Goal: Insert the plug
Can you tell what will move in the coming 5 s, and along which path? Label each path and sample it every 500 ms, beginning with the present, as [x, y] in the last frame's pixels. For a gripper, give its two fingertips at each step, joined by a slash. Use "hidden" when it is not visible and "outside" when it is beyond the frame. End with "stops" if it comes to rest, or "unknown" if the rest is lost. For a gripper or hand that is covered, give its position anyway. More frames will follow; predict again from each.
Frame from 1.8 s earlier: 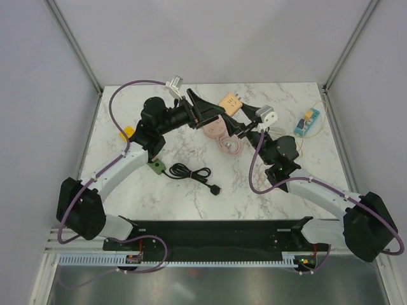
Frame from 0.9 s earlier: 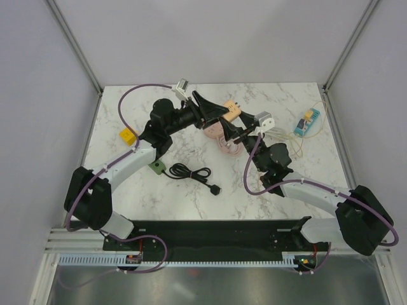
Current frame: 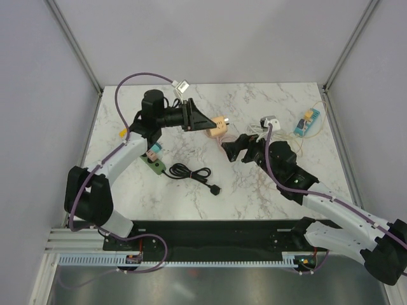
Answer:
orange cube plug adapter: [217, 127] [209, 128] [201, 128] [193, 129] [193, 132] [193, 137] [191, 143] [190, 146] stops
round pink power socket: [214, 128] [214, 128] [214, 128] [214, 128] [212, 129] [205, 138] [199, 146] stops
robot's left gripper: [212, 125]/[216, 125] [203, 127]/[207, 134] [190, 122]/[197, 134] [186, 124]/[194, 135] [187, 126]/[196, 134] [185, 133]/[195, 139] [190, 137]/[200, 142] [186, 147]/[196, 152] [187, 141]/[198, 146] stops
robot's right gripper: [223, 143]/[242, 139] [243, 151]/[256, 158] [249, 151]/[257, 158] [225, 123]/[237, 126] [217, 126]/[227, 128] [210, 137]/[217, 139] [204, 142]/[214, 145] [217, 136]/[232, 140] [229, 137]/[244, 140] [232, 137]/[248, 139] [234, 137]/[250, 140]

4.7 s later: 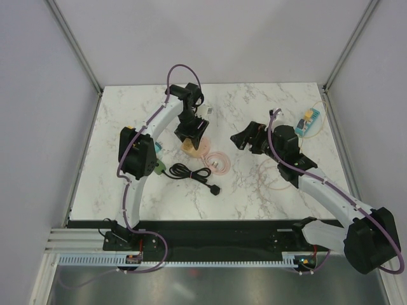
robot's right gripper: [232, 137]/[249, 139] [234, 137]/[250, 140] [236, 136]/[252, 139] [238, 136]/[255, 138] stops

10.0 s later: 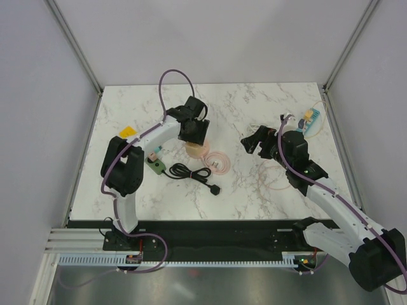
small teal plug: [156, 148] hidden hidden [156, 148] [156, 148] [156, 148] [156, 148] [156, 148] [160, 143] [174, 126] [189, 112]
robot's left gripper: [190, 143]/[202, 146] [191, 145]/[203, 148] [191, 151]/[205, 155] [191, 143]/[206, 147] [198, 147]/[198, 147] [185, 135]/[199, 139] [150, 135]/[165, 137] [151, 144]/[165, 148] [156, 147]/[162, 148] [173, 117]/[180, 114] [193, 117]/[195, 108]
robot's right gripper: [243, 140]/[260, 143] [242, 140]/[260, 144] [244, 139]/[261, 143] [245, 137]/[262, 141] [245, 138]/[263, 142] [247, 134]/[265, 138] [243, 134]/[261, 137] [241, 133]/[258, 136] [240, 132]/[258, 135] [220, 127]/[238, 126] [204, 118]/[219, 113]

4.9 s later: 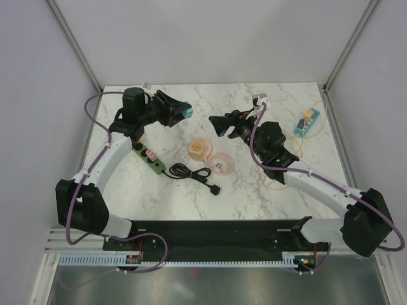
orange cube plug adapter: [197, 150] [197, 150] [197, 150] [197, 150] [197, 150] [197, 150] [197, 150] [197, 150] [197, 150] [197, 150] [213, 144]
round pink power socket: [202, 149] [202, 149] [202, 149] [202, 149] [202, 149] [202, 149] [202, 149] [202, 149] [202, 149] [202, 149] [218, 145]
small teal plug: [187, 112] [197, 109] [196, 107] [195, 107] [194, 108] [196, 110] [196, 113] [201, 116] hidden [240, 147] [242, 150]
robot's left gripper: [187, 113]/[190, 106] [198, 110]/[199, 102] [198, 108]/[198, 99] [198, 108]/[198, 99] [195, 108]/[195, 99] [198, 114]/[198, 106] [196, 117]/[197, 109] [196, 132]/[199, 116] [178, 141]/[179, 139] [181, 141]/[181, 141] [208, 153]/[208, 153]
robot's right gripper: [210, 117]/[225, 114] [191, 124]/[206, 116] [190, 117]/[206, 109] [189, 116]/[203, 108] [188, 115]/[200, 108] [188, 113]/[204, 105] [191, 113]/[197, 110] [195, 118]/[201, 114] [225, 134]/[232, 131] [240, 146]/[246, 143] [245, 155]/[252, 152]

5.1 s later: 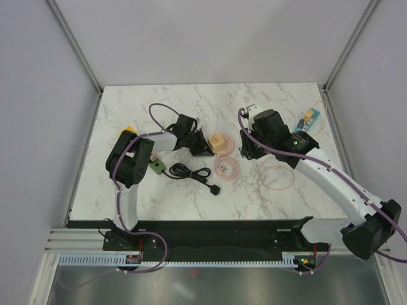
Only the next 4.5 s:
small teal plug: [242, 151] [232, 138] [233, 135] [232, 138] [231, 137] [231, 136] [231, 139] hidden hidden hidden
robot's left gripper: [213, 154]/[213, 154] [193, 149]/[193, 149] [183, 135]/[188, 133] [185, 144]/[199, 146] [183, 144]/[196, 147] [181, 144]/[195, 147] [179, 143]/[193, 146] [174, 140]/[190, 143] [172, 140]/[188, 142] [168, 138]/[185, 140]
robot's right gripper: [243, 152]/[249, 149] [228, 138]/[234, 135] [230, 134]/[235, 132] [228, 137]/[234, 135] [228, 137]/[234, 135] [226, 135]/[232, 133] [229, 139]/[234, 137] [228, 139]/[234, 137] [226, 140]/[232, 140] [224, 142]/[230, 142]

